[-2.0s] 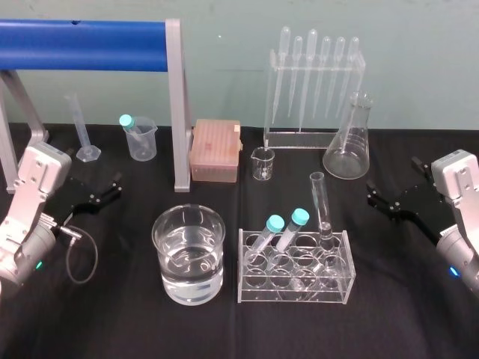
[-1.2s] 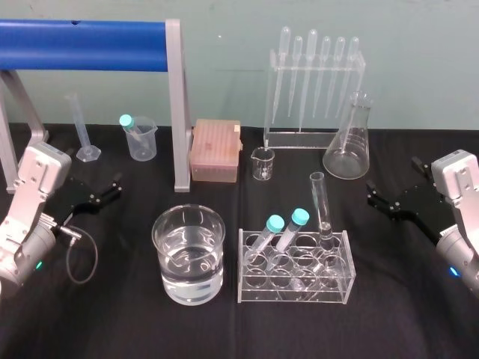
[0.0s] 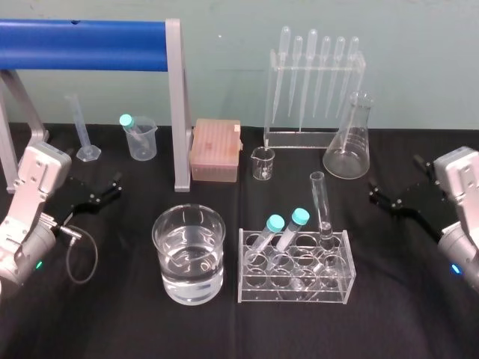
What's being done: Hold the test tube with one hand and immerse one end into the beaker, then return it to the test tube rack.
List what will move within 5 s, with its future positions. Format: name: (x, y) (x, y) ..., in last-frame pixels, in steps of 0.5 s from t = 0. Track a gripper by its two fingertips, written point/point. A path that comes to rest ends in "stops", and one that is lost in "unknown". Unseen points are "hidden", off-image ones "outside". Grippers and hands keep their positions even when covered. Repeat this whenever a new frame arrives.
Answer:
glass test tube: (324, 226) (324, 226) (324, 226) (324, 226) (324, 226) (324, 226) (324, 226) (324, 226) (324, 226) (325, 225) (328, 210)
robot's right gripper: (370, 177)/(412, 157) (379, 120)/(419, 105) (344, 143)/(371, 115) (315, 183)/(340, 151) (302, 194)/(326, 163) (294, 197)/(319, 167) (291, 198)/(316, 167) (293, 195)/(314, 169) (299, 188)/(309, 175) (302, 186)/(308, 179) (305, 178)/(311, 171)

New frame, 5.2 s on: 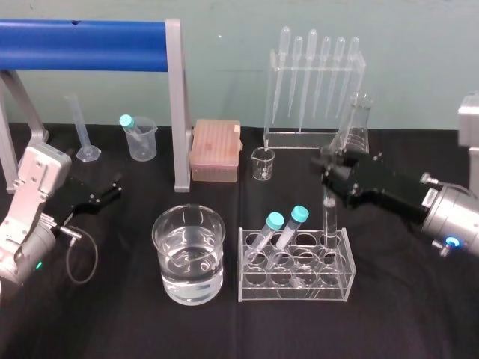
glass test tube: (329, 203) (341, 146) (332, 130) (328, 132) (327, 133) (327, 132) (327, 131) (291, 121) (245, 134) (207, 167) (185, 190)
robot's right gripper: (310, 159)/(317, 152) (333, 96)/(340, 89) (327, 77)/(334, 71) (319, 88)/(325, 83) (319, 87)/(326, 82) (320, 87)/(326, 82) (320, 87)/(326, 82) (291, 68)/(296, 62) (201, 78)/(204, 69) (161, 128)/(163, 119) (159, 160)/(161, 152)

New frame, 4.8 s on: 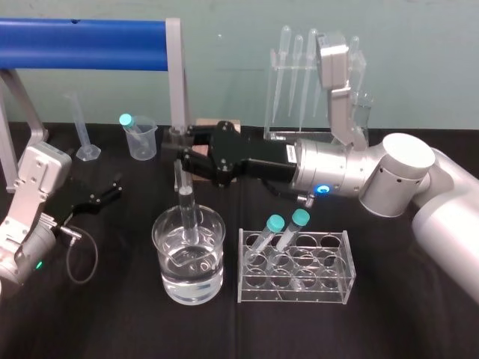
glass test tube: (185, 186) (185, 197) (185, 207) (186, 211) stops
robot's right gripper: (159, 147)/(161, 138) (158, 174)/(160, 166) (158, 181)/(160, 173) stops

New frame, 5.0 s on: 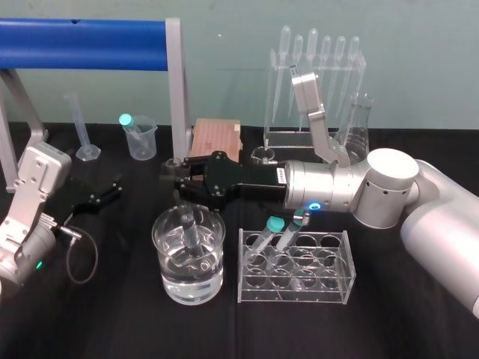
glass test tube: (186, 211) (186, 211) (186, 211) (186, 211) (186, 211) (186, 211) (186, 211) (186, 211) (186, 211) (186, 211) (195, 168)
robot's right gripper: (158, 179)/(160, 171) (158, 179)/(160, 171) (158, 179)/(160, 171) (158, 179)/(160, 171) (158, 179)/(160, 171) (158, 179)/(160, 171) (158, 179)/(160, 171) (158, 179)/(160, 171) (158, 179)/(160, 171) (158, 179)/(160, 171) (176, 123)/(178, 114)

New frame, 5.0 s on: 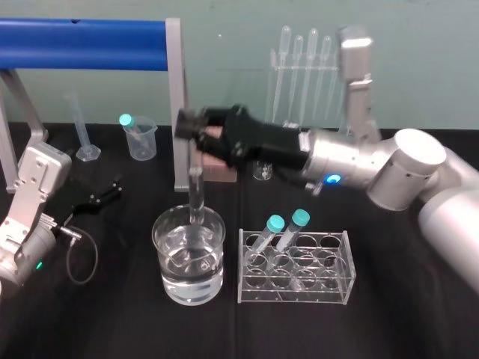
glass test tube: (195, 168) (263, 107) (340, 128) (350, 157) (343, 181) (337, 202) (333, 208) (329, 214) (326, 220) (325, 222) (325, 224)
robot's right gripper: (176, 123)/(178, 114) (259, 38)/(263, 30) (340, 76)/(346, 69) (345, 131)/(351, 125) (330, 146)/(335, 140) (322, 160)/(327, 154) (314, 172)/(318, 166) (309, 178)/(314, 172) (308, 178)/(314, 170) (303, 183)/(317, 163) (306, 167)/(325, 141)

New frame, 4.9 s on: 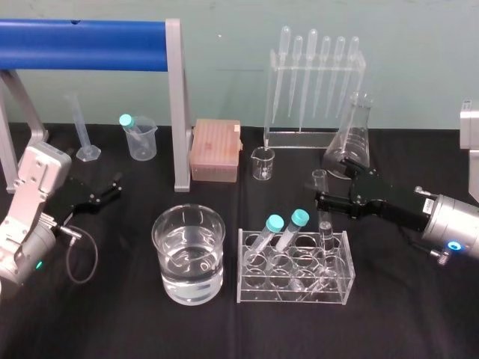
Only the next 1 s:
robot's right gripper: (302, 186)/(320, 161) (364, 86)/(402, 60) (341, 166)/(374, 151)

